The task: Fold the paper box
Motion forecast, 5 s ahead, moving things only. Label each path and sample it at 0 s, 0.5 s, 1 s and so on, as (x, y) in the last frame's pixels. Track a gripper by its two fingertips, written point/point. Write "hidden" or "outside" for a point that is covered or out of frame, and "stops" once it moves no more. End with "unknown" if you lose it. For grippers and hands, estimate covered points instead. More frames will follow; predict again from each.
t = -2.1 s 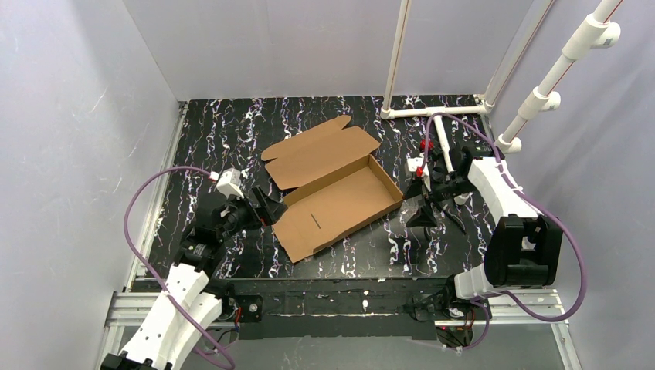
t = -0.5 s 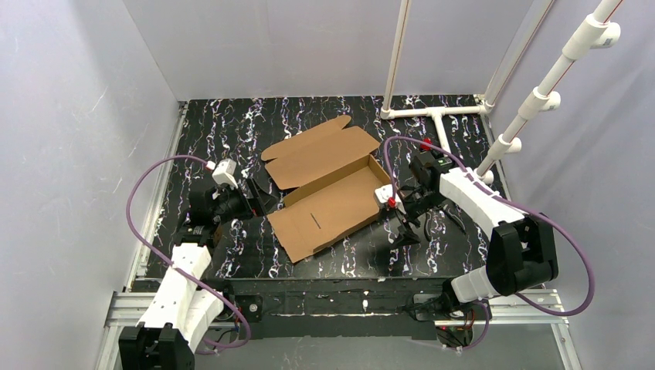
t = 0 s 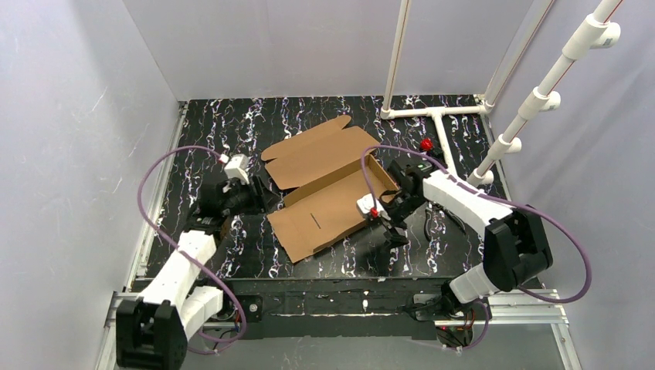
brown cardboard box: (331, 189) (331, 189) (332, 189) (335, 190) (336, 190) stops
robot's left gripper: (268, 198)/(280, 197) (272, 198)/(276, 198) (285, 197)/(287, 197) (297, 198)/(300, 197) (302, 201)/(303, 201) (309, 195)/(310, 194) (313, 192)/(315, 190) (301, 191)/(306, 187) (295, 231)/(296, 231) (307, 256)/(308, 255) (317, 238)/(318, 238)
robot's right gripper: (380, 252)/(366, 228) (359, 244)/(350, 226) (351, 238)/(349, 232) (345, 237)/(345, 237) (343, 237)/(343, 237) (342, 236)/(342, 236) (342, 235)/(342, 235) (342, 235)/(342, 235) (344, 237)/(344, 237) (344, 239)/(344, 238) (344, 244)/(344, 243)

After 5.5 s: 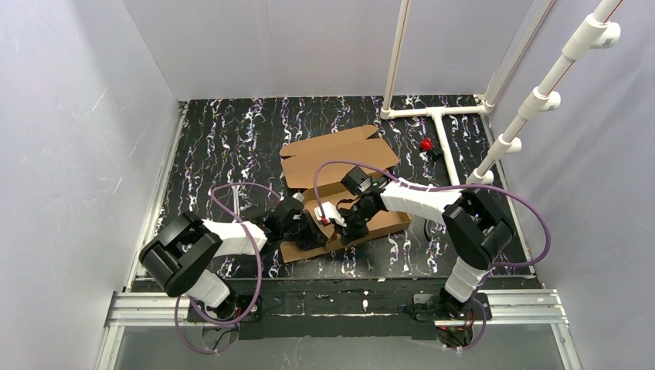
brown cardboard box: (341, 192) (340, 192) (339, 192) (339, 192) (341, 192) (345, 192) (351, 192) stops
robot's left gripper: (329, 242)/(331, 241) (326, 234)/(328, 233) (278, 215)/(285, 211) (282, 208)/(285, 206) (302, 201)/(304, 200) (313, 194)/(315, 192) (319, 199)/(320, 198) (303, 187)/(305, 186) (291, 188)/(303, 183) (301, 187)/(311, 184) (301, 186)/(302, 185)
robot's right gripper: (343, 244)/(343, 243) (343, 245)/(343, 245) (345, 246)/(344, 244) (345, 246)/(344, 244) (345, 246)/(344, 244) (345, 247)/(344, 245) (348, 250)/(346, 243) (360, 233)/(353, 216) (394, 199)/(407, 186) (406, 194)/(418, 188) (404, 191)/(408, 190)

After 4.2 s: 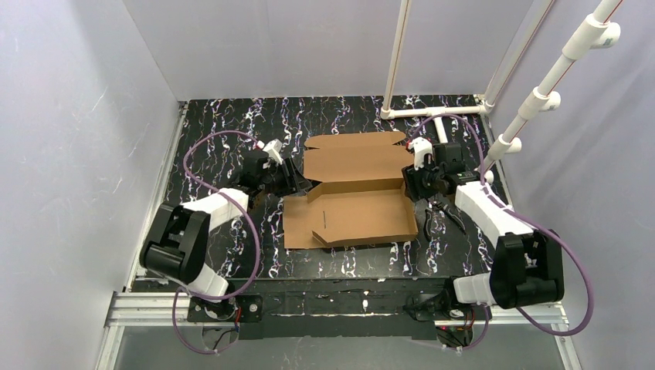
brown cardboard box: (354, 191) (352, 191) (350, 190) (346, 188) (346, 182) (346, 179) stops
robot's left gripper: (300, 187)/(310, 184) (303, 186)/(304, 186) (302, 194)/(303, 194) (320, 195)/(321, 195) (319, 189)/(320, 189) (320, 181)/(321, 180) (298, 176)/(305, 173) (252, 207)/(270, 195) (259, 203)/(277, 193) (271, 198)/(277, 194) (281, 197)/(282, 197)
robot's right gripper: (406, 193)/(419, 187) (404, 192)/(409, 190) (404, 188)/(405, 188) (399, 187)/(400, 186) (394, 185)/(395, 185) (393, 185)/(394, 184) (395, 191)/(403, 185) (383, 218)/(387, 194) (356, 236)/(350, 211) (344, 230)/(342, 222) (342, 226)/(342, 225)

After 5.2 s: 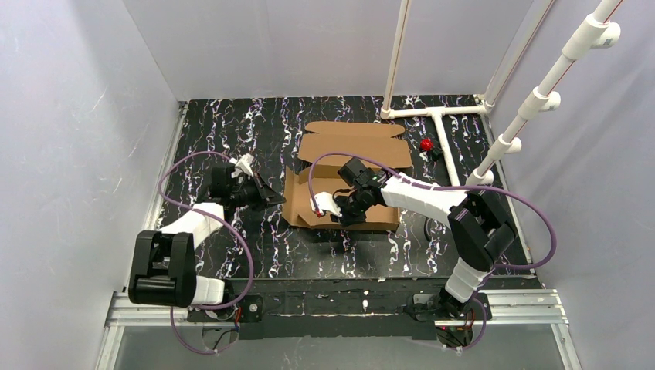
brown cardboard box: (348, 177) (345, 178) (344, 177) (342, 177) (342, 177) (342, 177) (342, 177) (341, 178) (339, 178) stops
robot's left gripper: (285, 200)/(286, 199) (288, 198)/(289, 197) (296, 199)/(297, 198) (299, 206)/(302, 202) (296, 203)/(302, 196) (296, 205)/(305, 199) (300, 205)/(306, 203) (298, 205)/(299, 204) (289, 203)/(297, 203) (292, 197)/(294, 197) (283, 198)/(297, 198)
robot's right gripper: (342, 226)/(342, 226) (339, 228)/(339, 228) (335, 228)/(335, 228) (334, 228)/(334, 228) (334, 228)/(334, 228) (334, 228)/(334, 228) (334, 228)/(334, 228) (333, 228)/(333, 228) (342, 236)/(338, 217) (345, 235)/(344, 219) (346, 239)/(346, 222)

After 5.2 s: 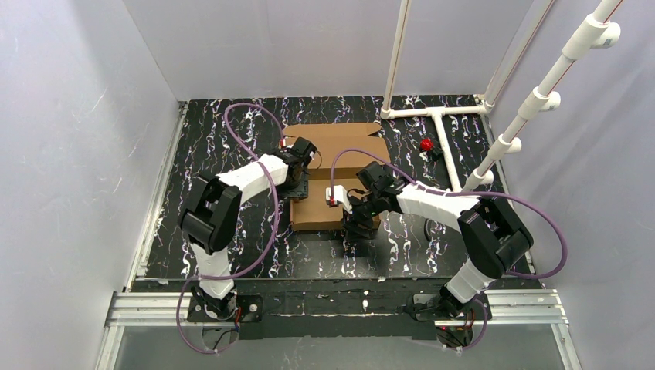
brown cardboard box: (334, 176) (331, 176) (329, 177) (325, 178) (319, 177) stops
robot's left gripper: (283, 199)/(297, 198) (286, 209)/(287, 209) (275, 202)/(293, 199) (276, 197)/(288, 194) (269, 193)/(288, 189) (253, 184)/(278, 175) (251, 199)/(276, 193) (253, 201)/(277, 195) (248, 177)/(263, 158) (263, 164)/(269, 154) (267, 160)/(268, 159)
robot's right gripper: (346, 239)/(346, 222) (346, 239)/(346, 222) (350, 235)/(345, 211) (367, 234)/(363, 210) (375, 228)/(371, 204) (398, 214)/(399, 190) (401, 212)/(404, 190) (379, 171)/(390, 155) (352, 181)/(365, 169) (355, 185)/(365, 171) (374, 172)/(387, 158)

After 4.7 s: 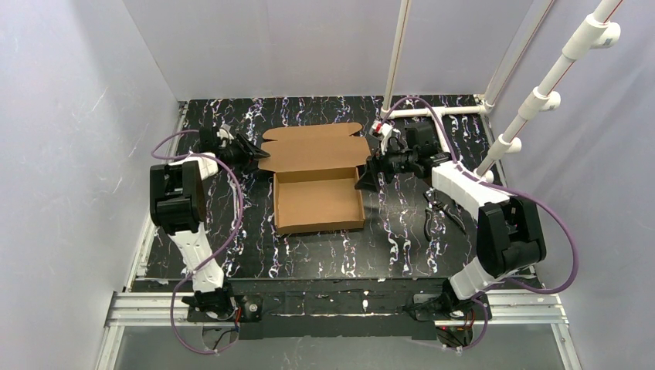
brown cardboard box: (316, 177) (315, 183) (316, 179) (311, 180) (309, 184) (310, 191) stops
small red and black knob: hidden (430, 148) (430, 148) hidden hidden hidden hidden hidden hidden (387, 152) (350, 191)
robot's left gripper: (264, 163)/(268, 155) (267, 161)/(268, 160) (266, 155)/(267, 155) (263, 156)/(263, 156) (256, 167)/(257, 166) (257, 171)/(260, 169) (243, 171)/(250, 164) (237, 185)/(255, 173) (238, 192)/(257, 181) (239, 195)/(258, 184) (241, 202)/(259, 189)
robot's right gripper: (355, 185)/(366, 170) (378, 170)/(391, 157) (383, 145)/(395, 130) (385, 157)/(396, 140) (409, 160)/(426, 143) (419, 155)/(433, 138) (425, 158)/(439, 142) (427, 157)/(437, 146) (428, 157)/(433, 152) (375, 160)/(378, 155) (329, 218)/(330, 204)

